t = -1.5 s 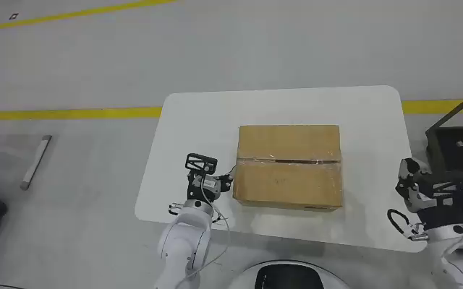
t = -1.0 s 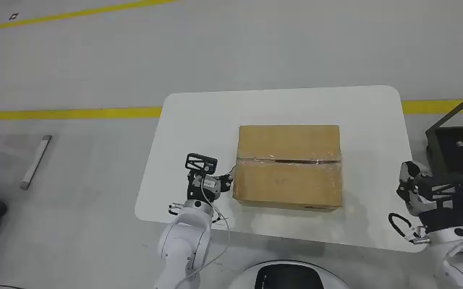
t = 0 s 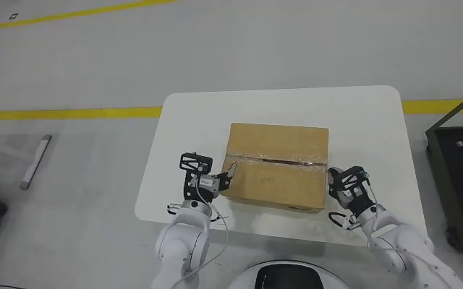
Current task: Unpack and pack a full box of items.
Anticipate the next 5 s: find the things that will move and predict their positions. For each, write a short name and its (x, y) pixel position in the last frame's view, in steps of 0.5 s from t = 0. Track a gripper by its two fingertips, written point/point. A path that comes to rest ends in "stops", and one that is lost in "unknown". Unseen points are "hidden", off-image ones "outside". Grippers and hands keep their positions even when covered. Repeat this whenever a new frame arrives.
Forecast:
robot's left gripper: (191, 155)/(238, 165) (255, 129)/(303, 165) (274, 132)/(319, 172) (305, 142)/(331, 177) (305, 146)/(327, 179) (305, 147)/(323, 175) (312, 158)/(313, 158) (297, 137)/(298, 137) (268, 128)/(269, 128) (228, 114)/(228, 114) (186, 111)/(186, 111)
robot's right gripper: (326, 171)/(327, 171) (385, 168)/(385, 167) (397, 169)/(398, 169) (402, 168)/(403, 168) (403, 169)/(403, 169) (403, 169)/(404, 168) (401, 168)/(401, 168) (385, 156)/(386, 156) (327, 170)/(327, 169) stops

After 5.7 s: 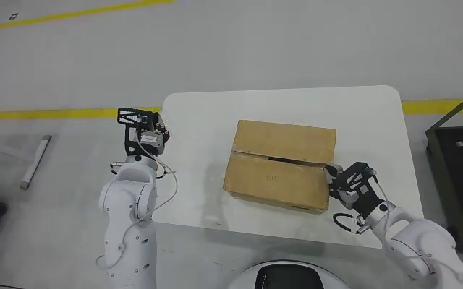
brown cardboard box: (281, 166) (281, 166) (281, 166) (281, 166) (280, 162) (279, 156) (280, 150) (280, 144) stops
robot's left gripper: (159, 115)/(160, 115) (118, 128)/(162, 130) (193, 112)/(240, 133) (263, 124)/(292, 162) (266, 121)/(283, 161) (261, 88)/(277, 129) (268, 58)/(281, 101) (268, 58)/(278, 99) (270, 57)/(282, 98) (250, 66)/(274, 106) (203, 110)/(243, 139)
robot's right gripper: (322, 169)/(323, 169) (321, 169)/(322, 169) (351, 154)/(351, 153) (385, 161)/(385, 161) (390, 164)/(390, 164) (387, 162)/(388, 162) (364, 162)/(365, 161) (374, 161)/(375, 161) (376, 160)/(376, 160) (357, 174)/(357, 174) (358, 173)/(358, 173)

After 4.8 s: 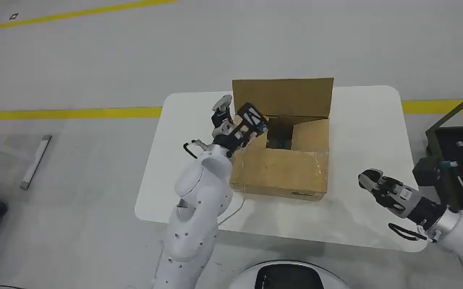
robot's left gripper: (221, 94)/(255, 129) (202, 111)/(243, 140) (202, 111)/(243, 140) (202, 111)/(243, 140) (202, 111)/(243, 140) (202, 111)/(243, 140) (202, 111)/(243, 140) (204, 107)/(245, 138) (229, 112)/(257, 152) (244, 124)/(263, 168) (241, 135)/(261, 178)
robot's right gripper: (357, 176)/(357, 176) (340, 160)/(348, 154) (314, 154)/(326, 145) (319, 150)/(332, 141) (316, 164)/(326, 155) (316, 175)/(316, 175) (324, 159)/(324, 159) (331, 159)/(331, 158) (332, 165)/(332, 164) (348, 152)/(354, 142) (317, 186)/(317, 186)

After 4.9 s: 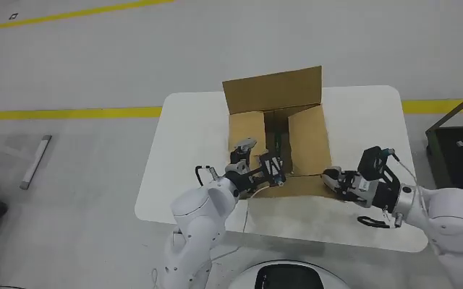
brown cardboard box: (279, 139) (279, 142) (279, 144) (279, 144) (286, 152) (290, 159) (287, 163) stops
green-handled adjustable wrench: (279, 150) (279, 150) (279, 150) (279, 150) (283, 158) (287, 164) (285, 167) (284, 168) (286, 169) stops
robot's left gripper: (247, 136)/(265, 180) (251, 126)/(278, 169) (255, 122)/(282, 158) (250, 127)/(267, 156) (258, 143)/(258, 143) (263, 151)/(263, 152) (240, 139)/(259, 161) (201, 125)/(236, 156) (181, 133)/(217, 159) (165, 129)/(204, 153) (191, 107)/(238, 139)
robot's right gripper: (320, 176)/(320, 176) (333, 166)/(333, 166) (362, 157)/(363, 157) (361, 156)/(361, 156) (357, 153)/(357, 153) (348, 159)/(348, 159) (331, 166)/(331, 166) (322, 167)/(322, 167) (322, 162)/(322, 162) (352, 143)/(352, 143) (366, 156)/(366, 156)

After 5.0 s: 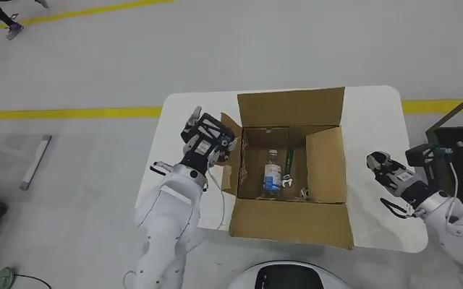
brown cardboard box: (288, 165) (288, 165) (288, 165) (288, 167) (288, 167) (288, 168) (289, 172) (301, 172) (313, 171) (318, 171) (320, 171)
plastic bottle with blue and white label: (272, 176) (272, 176) (272, 176) (272, 176) (272, 176) (273, 176) (273, 177) (285, 171) (292, 170) stops
green-handled adjustable wrench: (288, 169) hidden hidden (288, 169) (288, 169) (289, 170) (290, 171) (303, 169) (309, 167) stops
round metal flange: (308, 194) (308, 194) (308, 194) (308, 194) (308, 194) (309, 195) (310, 196) hidden (323, 197) hidden hidden
robot's left gripper: (191, 107)/(238, 139) (292, 131)/(331, 176) (300, 142)/(337, 184) (306, 157)/(343, 174) (305, 163)/(339, 171) (300, 163)/(334, 171) (310, 164)/(341, 169) (318, 159)/(350, 165) (355, 152)/(392, 170) (396, 173)/(441, 211) (401, 180)/(446, 219)
robot's right gripper: (366, 156)/(366, 156) (370, 164)/(370, 164) (369, 167)/(369, 167) (364, 171)/(364, 170) (361, 172)/(362, 171) (354, 174)/(356, 173) (356, 170)/(362, 167) (361, 164)/(376, 159) (409, 142)/(431, 142) (448, 145)/outside (419, 153)/(442, 155)

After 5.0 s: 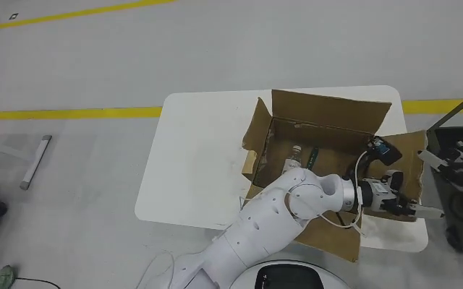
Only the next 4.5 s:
brown cardboard box: (320, 171) (313, 171) (306, 171) (301, 169) (299, 169) stops
plastic bottle with blue and white label: (292, 170) hidden hidden (273, 176) (273, 176) (273, 176) (273, 176) hidden hidden hidden
green-handled adjustable wrench: (309, 167) hidden hidden (291, 170) stops
robot's left gripper: (401, 180)/(446, 219) (388, 168)/(432, 204) (337, 143)/(381, 175) (288, 133)/(330, 155) (251, 131)/(294, 151) (231, 135)/(274, 151) (227, 139)/(269, 153) (224, 135)/(267, 148) (265, 129)/(309, 154) (283, 140)/(324, 169)
robot's right gripper: (419, 153)/(442, 155) (409, 159)/(409, 159) (394, 151)/(394, 151) (382, 140)/(397, 135) (391, 105)/(415, 94) (337, 109)/(338, 109) (333, 100)/(333, 99) (331, 102)/(331, 102) (374, 88)/(374, 88) (425, 116)/(425, 116)

